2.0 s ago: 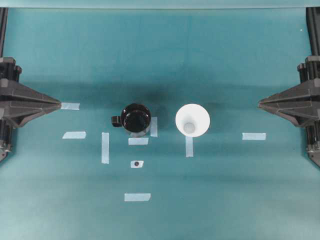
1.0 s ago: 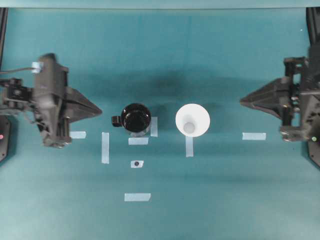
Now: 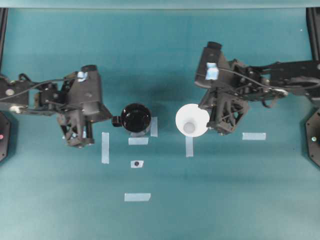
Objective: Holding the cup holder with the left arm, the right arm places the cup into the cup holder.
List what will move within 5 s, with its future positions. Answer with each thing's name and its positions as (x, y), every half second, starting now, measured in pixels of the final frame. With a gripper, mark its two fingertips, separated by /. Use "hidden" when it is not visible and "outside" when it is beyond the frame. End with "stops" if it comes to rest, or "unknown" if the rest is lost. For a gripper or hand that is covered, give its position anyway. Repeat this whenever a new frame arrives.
black cup holder with handle: (135, 119) (135, 119) (135, 119) (135, 119) (135, 119) (135, 119) (135, 119) (136, 118) (138, 115) (140, 118) (145, 117)
white paper cup: (193, 121) (193, 121) (193, 121) (193, 121) (193, 121) (193, 121) (193, 120) (194, 119) (194, 118) (198, 116) (198, 111)
robot's left gripper: (112, 115)/(112, 116) (118, 116)/(118, 117) (118, 116)/(118, 117) (117, 103)/(118, 124) (117, 103)/(118, 133) (124, 104)/(125, 132) (124, 104)/(125, 132) (124, 113)/(125, 122) (125, 113)/(125, 120) (126, 118)/(126, 125) (131, 116)/(131, 123)
robot's right gripper: (202, 105)/(202, 104) (199, 105)/(199, 104) (198, 107)/(200, 101) (195, 119)/(204, 90) (197, 116)/(205, 88) (197, 120)/(205, 93) (195, 120)/(204, 93) (196, 112)/(200, 101) (197, 110)/(199, 106) (201, 106)/(202, 105) (199, 102)/(200, 101)

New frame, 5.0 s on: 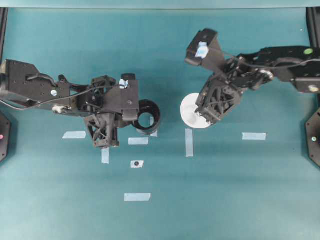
black cup holder with handle: (145, 117) (151, 115) (158, 113) (161, 113) (162, 113) (161, 114) (161, 114) (162, 115) (164, 115) (165, 115) (166, 117)
white paper cup: (198, 110) (194, 99) (186, 94) (178, 99) (170, 106) (166, 109) (166, 110) stops
robot's left gripper: (131, 116)/(131, 123) (137, 114)/(137, 121) (143, 113)/(144, 120) (150, 111)/(150, 118) (151, 110)/(150, 118) (150, 111)/(150, 118) (150, 111)/(150, 118) (150, 111)/(150, 118) (152, 111)/(152, 118) (154, 113)/(154, 120) (155, 114)/(155, 121)
robot's right gripper: (200, 102)/(200, 101) (195, 88)/(195, 87) (188, 84)/(189, 83) (178, 88)/(179, 87) (169, 95)/(170, 94) (168, 99)/(168, 98) (170, 101)/(170, 100) (161, 112)/(173, 91) (162, 112)/(175, 88) (170, 108)/(184, 84) (178, 102)/(191, 78)

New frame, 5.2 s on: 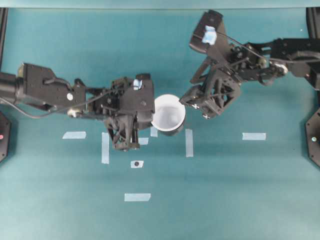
black cup holder with handle: (166, 119) (167, 124) stops
white paper cup: (167, 113) (168, 119) stops
robot's left gripper: (155, 118)/(155, 125) (155, 123)/(155, 130) (153, 124)/(154, 131) (153, 125)/(154, 131) (153, 119)/(153, 137) (152, 114)/(153, 143) (152, 114)/(153, 142) (148, 112)/(149, 141) (144, 112)/(144, 142) stops
robot's right gripper: (181, 102)/(194, 78) (186, 101)/(198, 77) (189, 103)/(202, 79) (190, 103)/(202, 79) (190, 104)/(203, 80) (191, 107)/(204, 83) (192, 109)/(204, 85) (193, 111)/(205, 87) (196, 114)/(207, 90) (198, 116)/(208, 91) (199, 116)/(207, 90)

